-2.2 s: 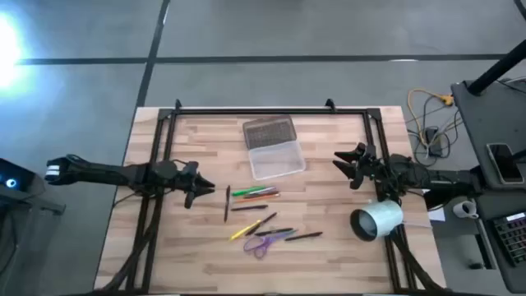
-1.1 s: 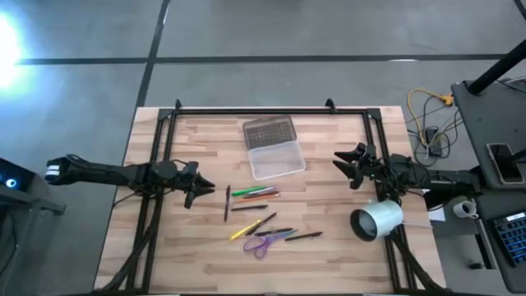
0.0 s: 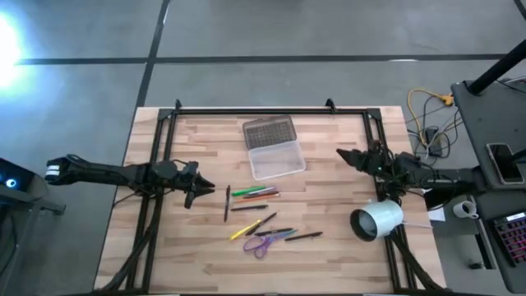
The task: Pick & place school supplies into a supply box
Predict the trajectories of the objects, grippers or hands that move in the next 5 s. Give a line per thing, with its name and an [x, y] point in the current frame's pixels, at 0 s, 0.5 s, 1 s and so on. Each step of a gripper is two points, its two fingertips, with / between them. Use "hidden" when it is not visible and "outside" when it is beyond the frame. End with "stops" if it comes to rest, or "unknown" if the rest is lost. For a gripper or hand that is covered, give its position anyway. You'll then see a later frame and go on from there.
black pen: [274, 232] [274, 232] [274, 232] [274, 232] [272, 228] [268, 222] stops
robot's right gripper: [340, 151]/[336, 150] [307, 185]/[311, 181] [312, 227]/[311, 217] [306, 247]/[304, 236] [304, 238]/[304, 233] [304, 208]/[304, 207] [301, 188]/[302, 188] [306, 211]/[306, 211] [298, 190]/[298, 190] [286, 165]/[285, 164] [276, 176]/[275, 172]

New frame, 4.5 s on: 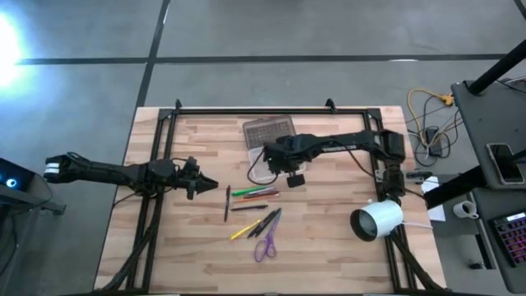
purple scissors: [268, 240] [268, 240] [268, 240] [268, 240] [268, 240] [268, 240] [268, 240] [277, 237] [283, 236] stops
robot's left gripper: [218, 184]/[218, 186] [218, 184]/[218, 186] [218, 184]/[218, 186] [218, 185]/[218, 187] [218, 190]/[217, 191] [222, 189]/[222, 191] [232, 190]/[233, 193] [231, 189]/[232, 192] [231, 190]/[231, 193] [226, 190]/[227, 193] [226, 190]/[226, 193]
robot's right gripper: [286, 165]/[285, 164] [276, 176]/[275, 172] [283, 192]/[280, 186] [277, 228]/[272, 222] [270, 245]/[263, 239] [269, 251]/[263, 245] [270, 250]/[265, 245] [273, 244]/[272, 242] [276, 217]/[276, 216] [283, 221]/[282, 219] [280, 244]/[276, 235]

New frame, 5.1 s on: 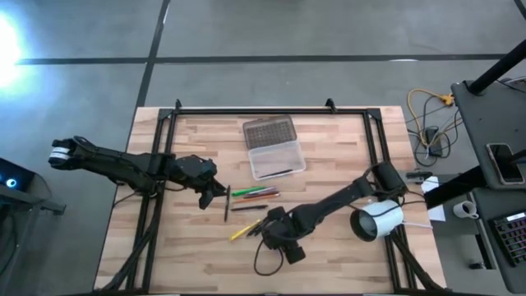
purple scissors: [285, 236] [285, 236] hidden hidden [278, 154] [277, 157] [275, 160] stops
robot's left gripper: [226, 190]/[226, 193] [225, 191]/[225, 194] [224, 191]/[225, 195] [223, 192]/[224, 195] [221, 193]/[221, 197] [225, 181]/[227, 184] [226, 176]/[227, 179] [225, 176]/[227, 179] [218, 184]/[220, 185] [227, 184]/[228, 185] [223, 184]/[224, 185]
robot's right gripper: [280, 246]/[277, 237] [279, 243]/[276, 237] [279, 241]/[279, 239] [282, 223]/[282, 220] [270, 163]/[270, 161] [260, 157]/[260, 155] [262, 165]/[262, 163] [260, 161]/[259, 154] [268, 156]/[269, 148] [268, 165]/[271, 157] [268, 155]/[271, 148]

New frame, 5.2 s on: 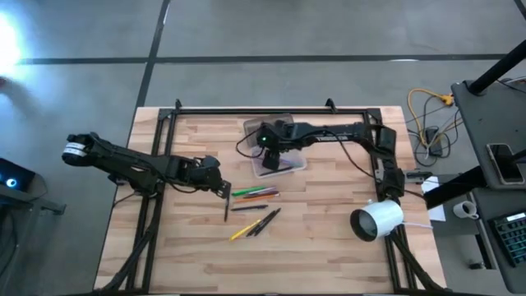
black pen: [227, 203] [227, 203] [227, 203] [227, 203] [227, 203] [224, 201] [247, 186] [278, 146] [279, 140] [279, 153] [279, 153]
robot's left gripper: [223, 183]/[224, 184] [224, 189]/[224, 189] [220, 197]/[227, 198] [227, 203]/[232, 205] [227, 201]/[232, 202] [226, 202]/[227, 202] [250, 183]/[250, 184] [280, 146]/[280, 146] [281, 139]/[281, 140] [271, 144]/[272, 150] [237, 171]/[239, 174]
robot's right gripper: [267, 151]/[269, 144] [283, 146]/[288, 138] [304, 169]/[312, 157] [319, 174]/[327, 164] [324, 171]/[333, 163] [322, 172]/[331, 163] [322, 178]/[329, 168] [321, 176]/[330, 168] [320, 174]/[330, 168] [313, 182]/[319, 172] [294, 210]/[290, 199]

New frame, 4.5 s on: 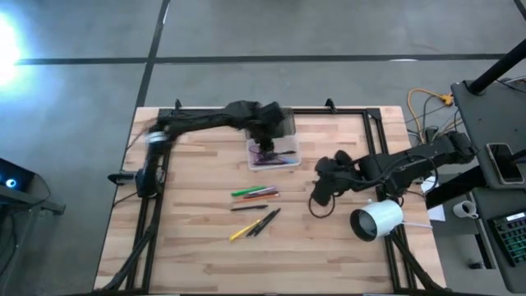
black pen: [268, 222] [268, 222] [268, 222] [269, 219] [269, 214] [270, 210] [270, 210] [270, 208] hidden [273, 145] [272, 143]
black pen: [261, 224] [261, 224] [261, 224] [261, 219] [260, 213] [260, 206] stops
yellow pen: [246, 229] [246, 229] [246, 229] [243, 225] [238, 218] [233, 211] stops
robot's left gripper: [271, 144]/[272, 150] [237, 171]/[239, 174] [231, 181]/[232, 183] [231, 180]/[233, 183] [231, 180]/[233, 182] [231, 179]/[232, 181] [231, 179]/[233, 181] [231, 178]/[232, 180] [231, 178]/[232, 180] [230, 178]/[232, 181] [231, 192]/[232, 195]
robot's right gripper: [313, 182]/[319, 172] [294, 210]/[290, 199] [281, 217]/[278, 209] [277, 220]/[275, 214] [280, 210]/[278, 205] [274, 216]/[272, 206] [272, 215]/[270, 208] [274, 209]/[274, 208] [276, 155]/[276, 154] [273, 146]/[273, 142] [279, 148]/[280, 138]

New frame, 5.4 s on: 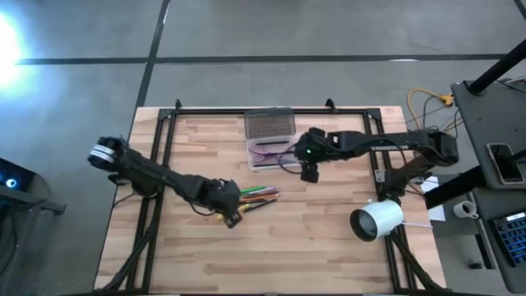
yellow pen: [233, 212] [233, 212] [233, 212] [233, 211] [240, 196] [260, 165] [278, 146] stops
robot's left gripper: [234, 205]/[237, 210] [235, 210]/[239, 217] [232, 209]/[236, 215] [230, 209]/[231, 212] [236, 210]/[237, 210] [266, 149]/[266, 149] [276, 144]/[276, 145] [273, 144]/[274, 149] [265, 153]/[265, 160] [235, 168]/[238, 175] [225, 170]/[228, 176]
robot's right gripper: [299, 163]/[301, 153] [302, 171]/[304, 162] [302, 171]/[304, 161] [302, 168]/[304, 158] [302, 165]/[305, 156] [317, 157]/[322, 150] [317, 159]/[323, 152] [316, 161]/[322, 154] [302, 187]/[303, 178] [275, 207]/[274, 198] [262, 213]/[260, 205]

